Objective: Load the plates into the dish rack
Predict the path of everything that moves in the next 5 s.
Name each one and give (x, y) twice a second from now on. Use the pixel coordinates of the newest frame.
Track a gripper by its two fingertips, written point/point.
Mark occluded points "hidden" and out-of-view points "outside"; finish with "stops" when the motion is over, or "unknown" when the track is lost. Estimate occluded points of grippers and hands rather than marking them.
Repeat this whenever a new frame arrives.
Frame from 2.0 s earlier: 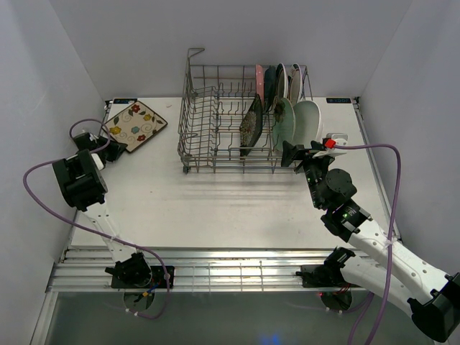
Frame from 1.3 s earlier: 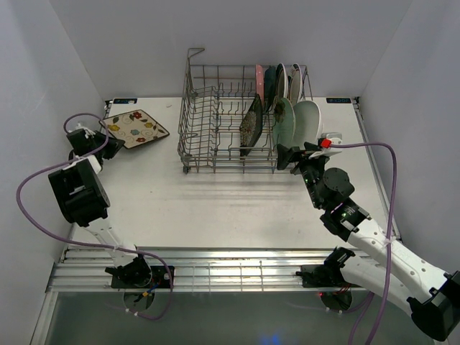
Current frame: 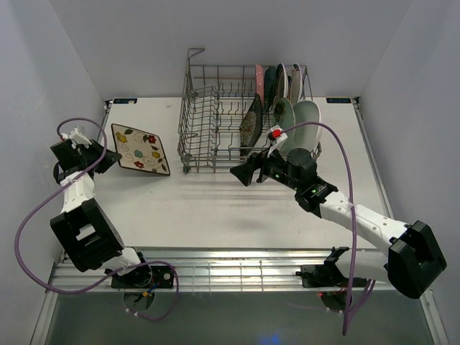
square floral plate: (140, 150) (149, 157) (151, 165) (153, 174) (153, 179) (151, 184) (149, 186) (149, 190) (149, 195) stops
left gripper: (122, 155)/(121, 157) (128, 167)/(127, 169) (128, 174)/(127, 176) (129, 184)/(127, 186) (129, 192)/(128, 193) (126, 197)/(125, 198) (126, 202)/(125, 203) (125, 205)/(123, 206) (124, 208)/(123, 210) stops
right gripper: (230, 169)/(247, 187) (226, 174)/(246, 191) (217, 188)/(238, 201) (201, 204)/(222, 213) (184, 207)/(203, 215) (171, 198)/(188, 206) (165, 199)/(181, 207) (170, 201)/(184, 210) (164, 200)/(179, 208) (159, 199)/(174, 206) (162, 202)/(172, 207)

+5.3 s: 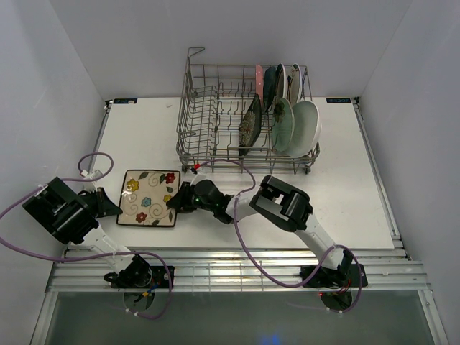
square floral plate: (149, 198) (155, 202) (160, 204) (163, 203) (164, 200) (166, 192) (176, 185) (175, 173) (182, 152) (191, 120) (219, 80)
left gripper: (123, 211)/(122, 213) (121, 204)/(119, 206) (119, 198)/(116, 201) (119, 195)/(116, 198) (121, 194)/(118, 197) (122, 193)/(119, 196) (124, 185)/(120, 189) (127, 175)/(123, 179) (128, 166)/(124, 170) (130, 163)/(126, 167) (134, 158)/(129, 163)
right gripper: (166, 204)/(170, 208) (172, 207)/(176, 211) (177, 210)/(181, 213) (181, 208)/(184, 212) (182, 205)/(185, 209) (183, 195)/(187, 200) (187, 180)/(191, 185) (181, 169)/(186, 172) (183, 154)/(188, 156) (196, 134)/(200, 134) (217, 97)/(222, 97)

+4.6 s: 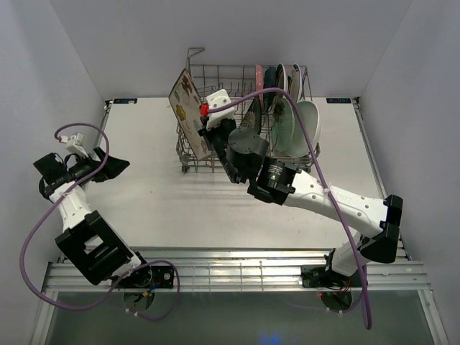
square floral plate: (193, 115) (223, 75) (238, 70) (241, 72) (247, 76) (246, 76) (244, 83) (244, 83) (244, 87) stops
left gripper: (130, 162)/(126, 167) (135, 157)/(129, 162) (142, 148)/(135, 155) (147, 143)/(139, 151) stops
right gripper: (198, 131)/(202, 131) (220, 92)/(225, 92) (234, 82)/(239, 82) (237, 80)/(242, 80) (244, 80)/(248, 80) (243, 80)/(247, 80) (240, 84)/(244, 84) (240, 85)/(244, 85) (240, 88)/(244, 88) stops

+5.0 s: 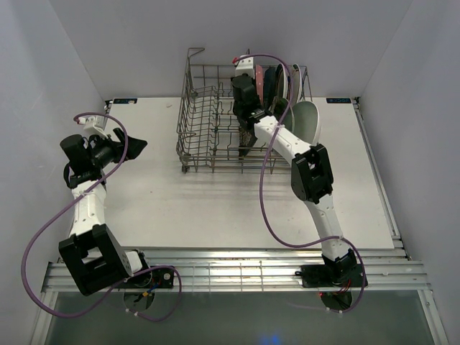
left gripper: (147, 142)/(140, 150) (147, 142)/(140, 150) (148, 143)/(140, 151) (148, 143)/(140, 152) (148, 144)/(140, 152) (148, 144)/(140, 152) (147, 144)/(140, 152) (147, 144)/(140, 152) (146, 143)/(138, 154) (146, 144)/(137, 160) (152, 154)/(141, 175)
right gripper: (243, 88)/(247, 88) (246, 86)/(251, 86) (245, 83)/(253, 84) (242, 82)/(253, 83) (237, 83)/(249, 85) (238, 78)/(253, 80) (240, 68)/(256, 71) (241, 66)/(256, 66) (245, 77)/(257, 83) (269, 104)/(268, 126) (283, 151)/(288, 177)

